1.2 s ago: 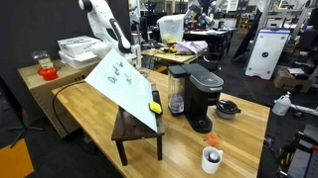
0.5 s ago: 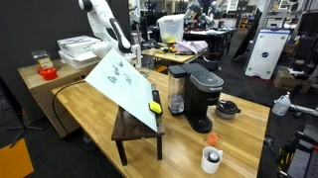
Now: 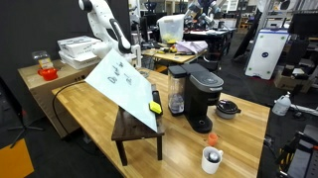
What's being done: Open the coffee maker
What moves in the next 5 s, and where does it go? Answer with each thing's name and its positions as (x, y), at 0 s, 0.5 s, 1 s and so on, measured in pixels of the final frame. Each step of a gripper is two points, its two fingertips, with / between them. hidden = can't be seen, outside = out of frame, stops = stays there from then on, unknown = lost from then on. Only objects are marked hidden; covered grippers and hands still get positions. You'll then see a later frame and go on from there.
black robot gripper: (284, 75)/(312, 78) (278, 80)/(307, 83) (264, 91)/(295, 94) (259, 95)/(292, 97) (255, 98)/(287, 100) (247, 105)/(268, 106) (244, 105)/(252, 107) (238, 110)/(243, 111) (231, 109)/(235, 110) (223, 106)/(227, 108) (219, 103)/(222, 104)

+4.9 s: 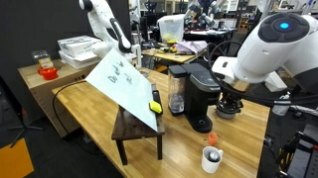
black and silver coffee maker lid: (206, 81) (206, 81) (206, 81) (206, 81) (206, 81) (206, 80) (205, 79) (203, 76) (202, 72) (201, 67) (200, 65)
black robot gripper: (219, 103)/(222, 104) (218, 103)/(222, 105) (218, 101)/(222, 103) (218, 99)/(222, 100) (216, 94)/(220, 95) (216, 93)/(219, 94) (215, 90)/(218, 92) (213, 85)/(216, 86) (212, 80)/(215, 81) (210, 75)/(214, 76) (211, 72)/(214, 74)

